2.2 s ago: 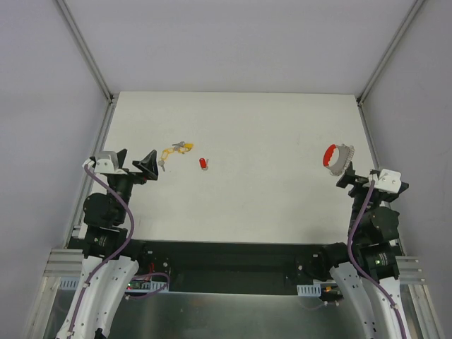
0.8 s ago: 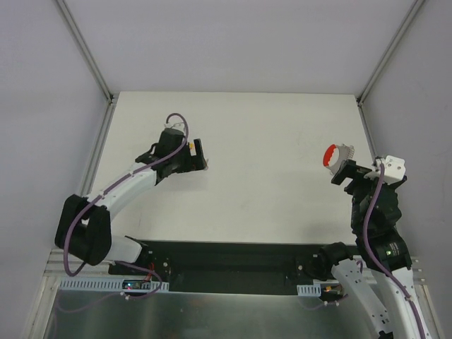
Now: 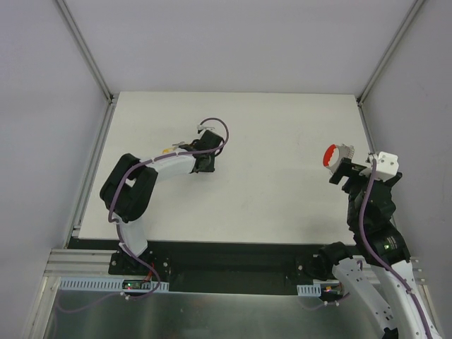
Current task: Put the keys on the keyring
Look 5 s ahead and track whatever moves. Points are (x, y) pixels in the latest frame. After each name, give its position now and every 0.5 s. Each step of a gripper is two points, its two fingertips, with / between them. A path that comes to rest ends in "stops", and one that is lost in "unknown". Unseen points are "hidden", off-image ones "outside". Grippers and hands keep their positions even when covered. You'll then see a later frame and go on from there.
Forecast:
key with red tag: hidden hidden hidden hidden (217, 174) (225, 188) (229, 193) (230, 194) (231, 192) (235, 189) (239, 185)
robot's left gripper: (203, 166)/(208, 167) (203, 167)/(206, 167) (205, 167)/(205, 167) (210, 161)/(210, 161) (216, 168)/(217, 168) (226, 184)/(226, 184) (231, 190)/(231, 191) (232, 190)/(232, 191) (231, 191)/(231, 192) (217, 174)/(221, 185) (232, 171)/(234, 181)
robot's right gripper: (343, 161)/(374, 170) (341, 162)/(373, 169) (339, 162)/(371, 168) (324, 162)/(355, 163) (278, 174)/(299, 162) (248, 185)/(256, 171) (235, 189)/(237, 178) (232, 191)/(232, 185) (230, 190)/(230, 190) (239, 184)/(239, 183) (242, 179)/(242, 179)

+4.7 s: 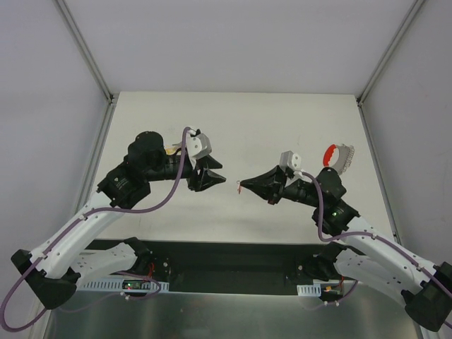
key with red tag: (239, 187) (240, 184) (239, 181) (239, 177) (237, 181) (234, 187) (232, 192) (231, 193) (231, 196) (234, 196) (259, 196)
robot's left gripper: (223, 166)/(227, 178) (236, 171)/(237, 181) (239, 173)/(240, 178) (240, 176)/(240, 176) (238, 178)/(238, 179) (234, 184)/(234, 184) (233, 189)/(233, 189) (232, 190)/(232, 190) (232, 192)/(232, 192) (232, 187)/(232, 195) (204, 162)/(217, 185)
robot's right gripper: (241, 182)/(241, 182) (243, 178)/(243, 178) (241, 175)/(241, 175) (241, 174)/(241, 174) (240, 179)/(241, 176) (243, 183)/(245, 176) (237, 191)/(238, 184) (233, 192)/(233, 186) (232, 191)/(232, 189) (232, 190)/(232, 189) (257, 188)/(257, 188)

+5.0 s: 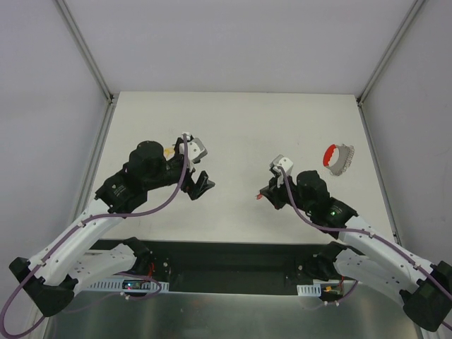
key with red tag: (261, 196) hidden hidden hidden hidden hidden (273, 182) stops
metal keyring holder with red handle: (338, 159) (338, 159) (338, 159) (338, 159) (338, 159) (338, 159) (338, 159) (338, 159) (338, 159) (337, 160) (299, 145)
robot's left gripper: (201, 160)/(215, 182) (181, 152)/(202, 170) (176, 151)/(198, 168) (176, 153)/(198, 169) (176, 153)/(198, 169) (176, 152)/(197, 169) stops
robot's right gripper: (261, 190)/(261, 190) (295, 195)/(296, 195) (283, 184)/(283, 184) (273, 173)/(273, 173) (269, 174)/(269, 174) (266, 176)/(271, 175) (288, 157)/(303, 157) (318, 160)/(331, 165) (323, 155)/(334, 160) (321, 158)/(328, 161) (290, 147)/(294, 147)

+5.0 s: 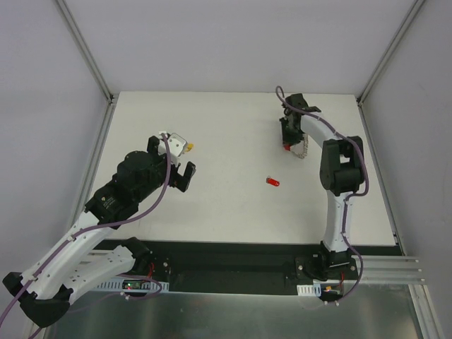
metal keyring holder with red handle: (297, 144) (254, 159) (233, 190) (228, 204) (231, 207) (229, 205) (228, 204) (228, 205) (226, 205) (217, 209) (216, 212)
robot's left gripper: (172, 151)/(195, 168) (172, 151)/(195, 168) (172, 152)/(195, 168) (174, 159)/(198, 174) (205, 197)/(226, 210) (241, 204)/(253, 213) (252, 213)/(256, 216) (249, 215)/(251, 218) (247, 215)/(247, 216) (234, 215)/(235, 216) (236, 218)/(238, 220)
robot's right gripper: (286, 145)/(289, 145) (236, 161)/(240, 159) (219, 196)/(225, 192) (235, 205)/(250, 197) (271, 195)/(295, 194) (296, 189)/(319, 195) (300, 191)/(323, 198) (300, 191)/(323, 198) (297, 192)/(319, 197) (281, 194)/(301, 193) (279, 196)/(299, 194)

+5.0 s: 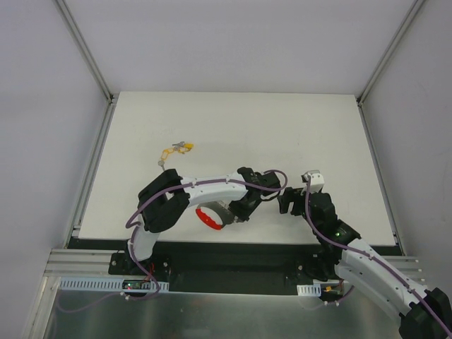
metal keyring holder with red handle: (216, 212) (217, 211) (215, 210) (214, 210) (213, 210) (212, 210) (211, 209) (210, 207) (214, 203) (224, 203) (234, 200)
robot's left gripper: (235, 218)/(238, 221) (226, 203)/(234, 209) (174, 193)/(198, 200) (163, 190)/(189, 197) (157, 189)/(184, 195) (157, 190)/(184, 196) (157, 190)/(184, 196) (157, 190)/(184, 196) (160, 191)/(186, 198) (186, 194)/(208, 206) (213, 186)/(228, 206)
robot's right gripper: (279, 196)/(298, 193) (268, 204)/(288, 195) (245, 219)/(254, 203) (239, 223)/(241, 215) (235, 227)/(235, 219) (233, 224)/(233, 216) (232, 223)/(232, 214) (231, 216)/(231, 216) (232, 214)/(232, 214) (236, 204)/(236, 203) (241, 187)/(241, 187)

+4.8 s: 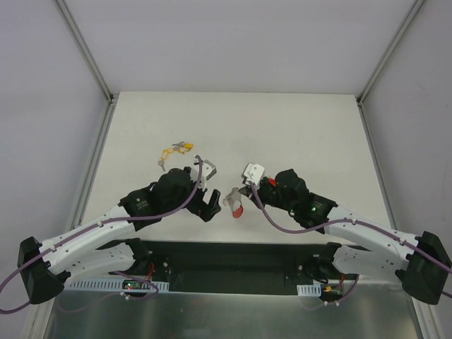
metal keyring holder with red handle: (234, 202) (234, 196) (238, 210) (238, 210) (238, 210) (238, 212) (239, 213) (231, 211) (223, 209) (226, 205) (225, 202)
robot's left gripper: (203, 191)/(221, 208) (223, 182)/(232, 203) (234, 187)/(237, 205) (237, 196)/(238, 204) (237, 197)/(238, 202) (238, 199)/(238, 202) (238, 201)/(238, 201) (235, 198)/(235, 199) (225, 195)/(225, 196) (226, 195)/(226, 196) (224, 192)/(225, 192)
robot's right gripper: (239, 190)/(239, 190) (243, 184)/(243, 183) (240, 192)/(240, 192) (239, 194)/(239, 194) (238, 196)/(238, 196) (237, 197)/(237, 197) (237, 198)/(237, 198) (240, 197)/(246, 178) (245, 191)/(259, 170) (231, 196)/(240, 180) (226, 189)/(234, 177)

